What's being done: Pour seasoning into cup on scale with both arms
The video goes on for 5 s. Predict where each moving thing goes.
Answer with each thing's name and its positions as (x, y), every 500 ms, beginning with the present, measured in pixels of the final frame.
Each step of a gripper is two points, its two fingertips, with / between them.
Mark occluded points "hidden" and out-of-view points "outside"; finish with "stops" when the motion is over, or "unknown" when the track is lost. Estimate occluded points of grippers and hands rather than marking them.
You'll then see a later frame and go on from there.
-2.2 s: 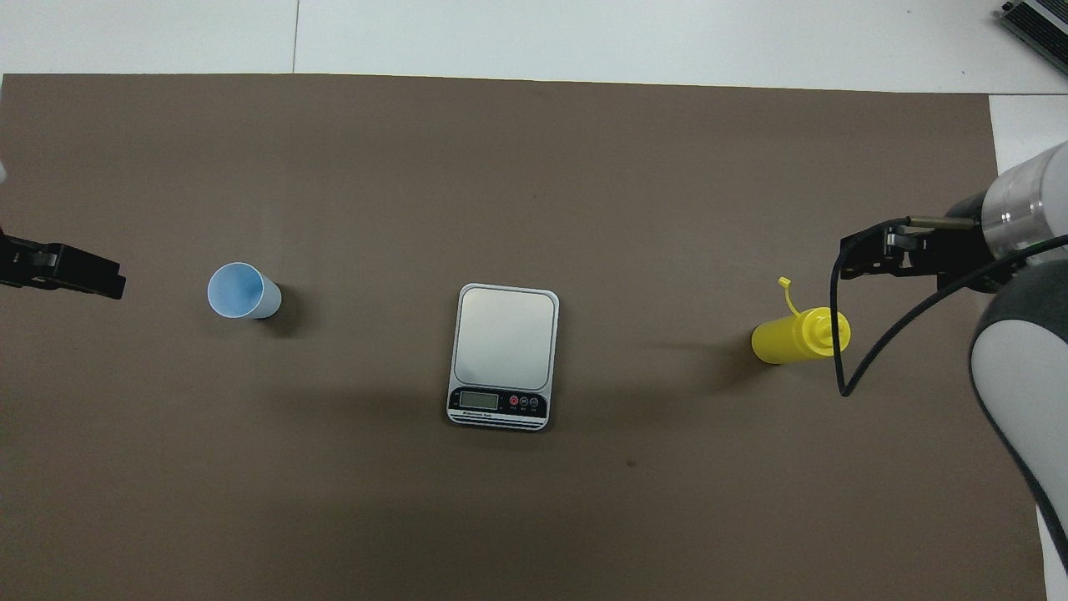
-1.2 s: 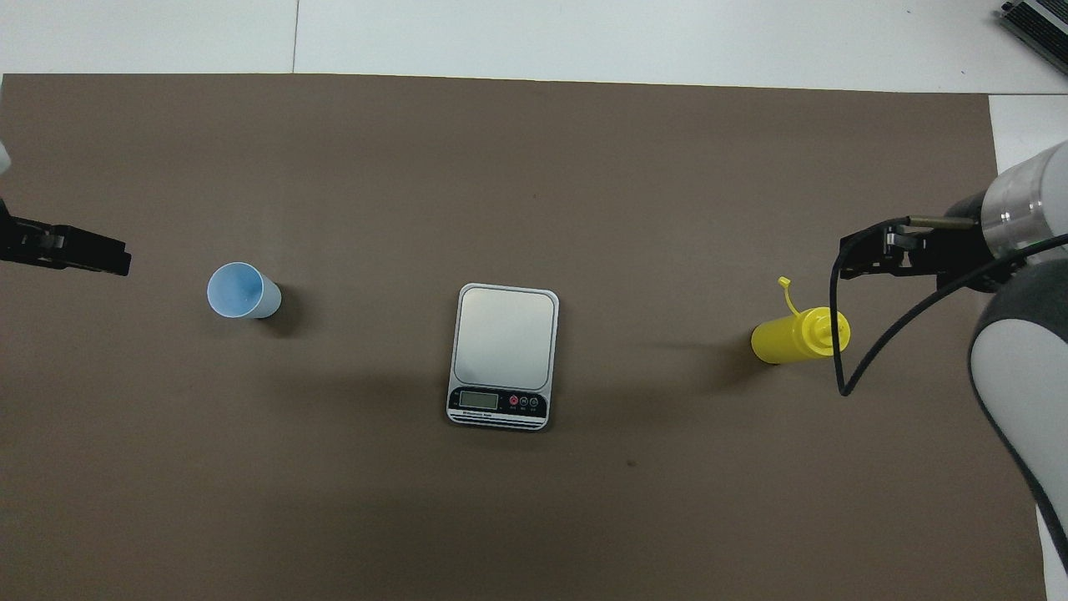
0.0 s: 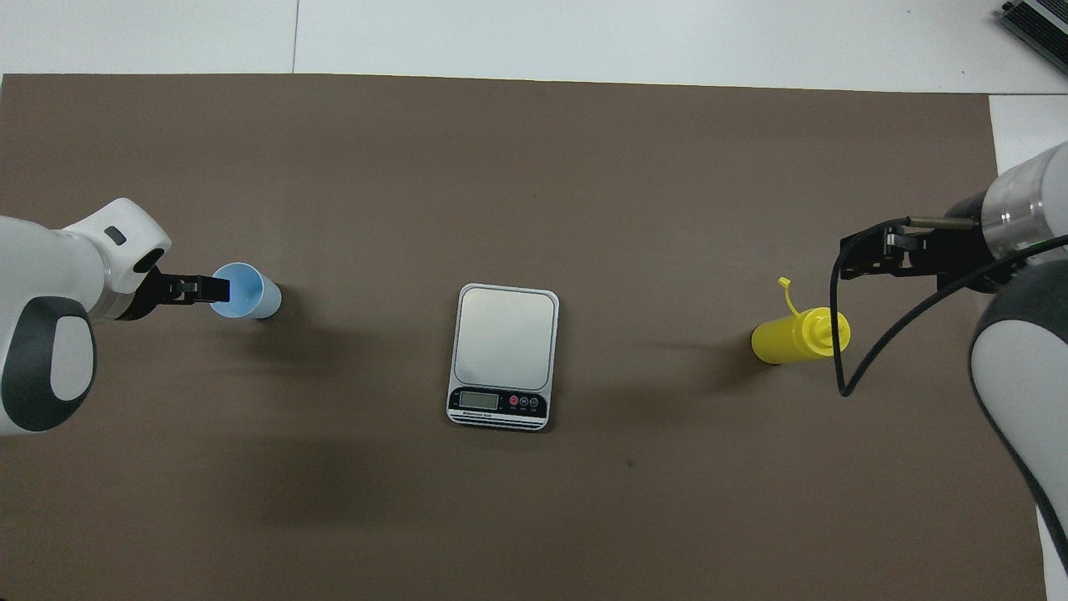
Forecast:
light blue cup: (245, 292) (245, 292) (245, 292) (241, 282) (319, 276) (447, 287) (498, 306) stops
robot's left gripper: (215, 289)/(148, 291) (234, 288)/(172, 295) (237, 292)/(198, 297) (217, 284)/(215, 284) (270, 261)/(267, 261) (421, 285)/(418, 285) (478, 307)/(475, 307) (480, 305)/(473, 306) (499, 295)/(440, 300) (386, 263)/(312, 267) (244, 268)/(161, 261)
robot's right gripper: (937, 279)/(848, 268) (937, 279)/(848, 269) (937, 279)/(848, 269) (937, 279)/(847, 269) (937, 279)/(847, 269) (937, 279)/(847, 269) (937, 279)/(847, 269) (937, 279)/(848, 269) (952, 279)/(862, 266) (959, 277)/(870, 262) (993, 271)/(918, 230)

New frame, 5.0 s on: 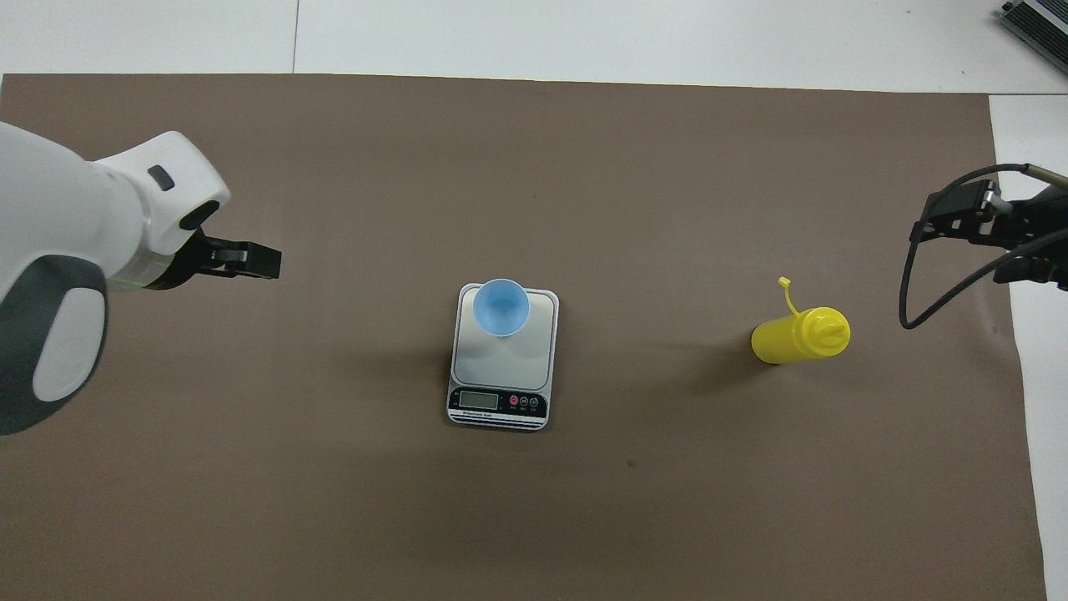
yellow squeeze bottle: (799, 336) (799, 336) (799, 336) (799, 336) (799, 336) (794, 333) (755, 299) (703, 252) (665, 244) (624, 224) (607, 205)
robot's left gripper: (254, 266)/(170, 260) (142, 277)/(45, 267) (138, 271)/(41, 260) (144, 263)/(50, 254) (140, 267)/(49, 262) (139, 272)/(49, 268) (134, 275)/(43, 271) stops
robot's right gripper: (995, 271)/(918, 232) (942, 287)/(895, 225) (883, 318)/(852, 257) (828, 346)/(807, 287) (803, 366)/(785, 307) (781, 356)/(771, 316) (718, 308)/(716, 271) (690, 264)/(691, 223) (658, 250)/(651, 210) (631, 233)/(611, 196) (595, 228)/(570, 196)

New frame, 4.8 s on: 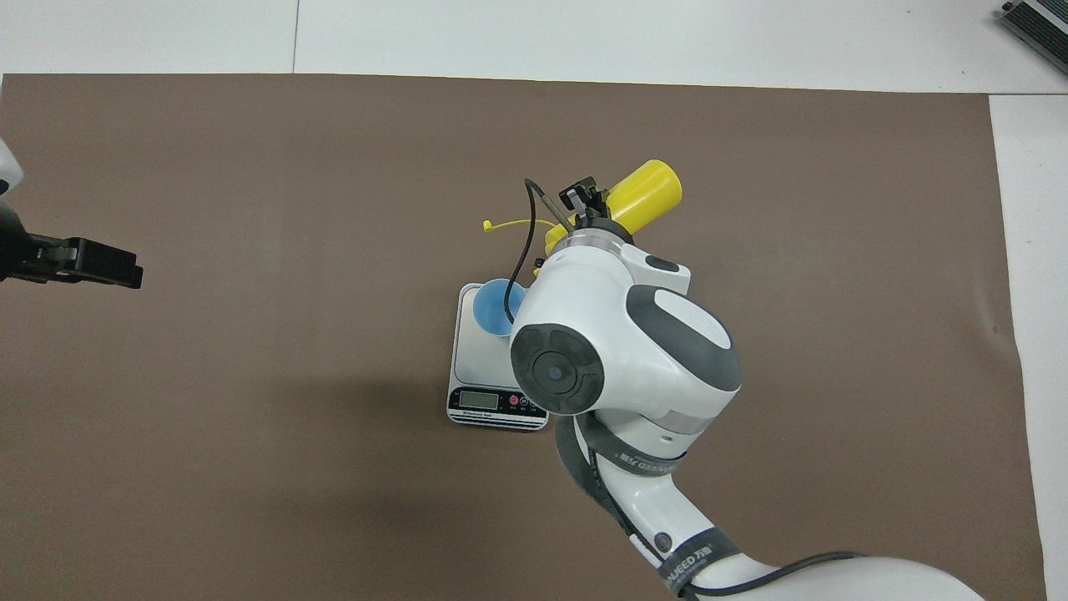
yellow squeeze bottle: (621, 209) (592, 201) (580, 197) (572, 206) (569, 210) (591, 199) (624, 188) (676, 204) (710, 245) (717, 255) (764, 275)
robot's right gripper: (614, 230)/(591, 195) (589, 214)/(563, 183) (585, 211)/(556, 182) (577, 222)/(547, 195) (577, 221)/(546, 194) (608, 200)/(585, 167) (657, 207)/(645, 167) (702, 227)/(694, 185) (718, 273)/(709, 231) (710, 299)/(703, 258) (754, 301)/(747, 262)

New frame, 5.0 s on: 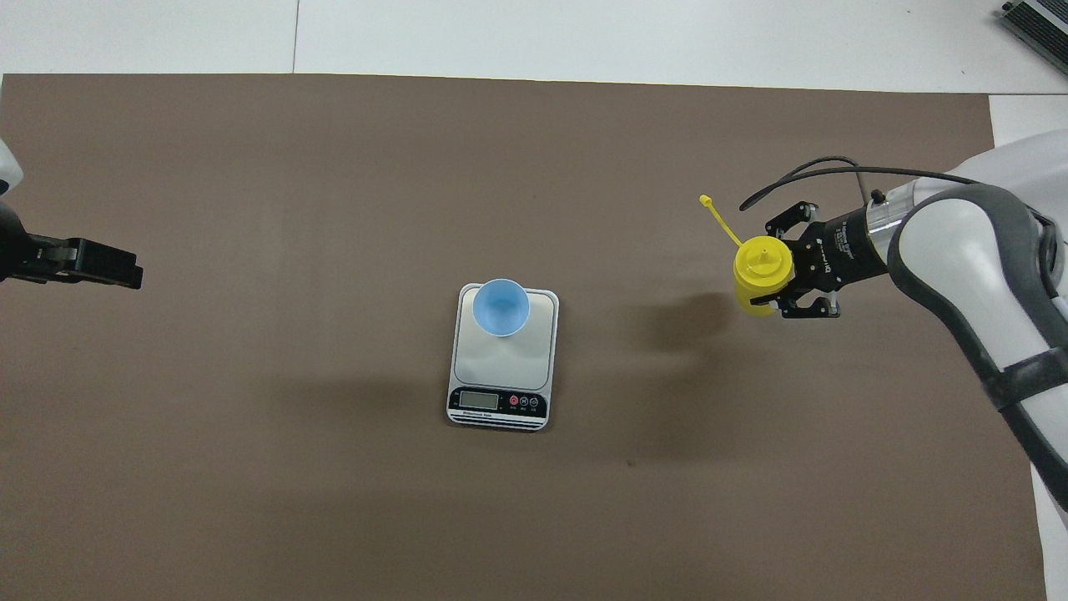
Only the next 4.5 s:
yellow squeeze bottle: (763, 274) (779, 296) (794, 305) stops
robot's right gripper: (750, 299)/(743, 261) (779, 326)/(770, 289) (798, 329)/(784, 267) (858, 316)/(836, 250) (846, 310)/(800, 253) (845, 286)/(774, 257) (898, 277)/(814, 256) (904, 302)/(817, 285) stops

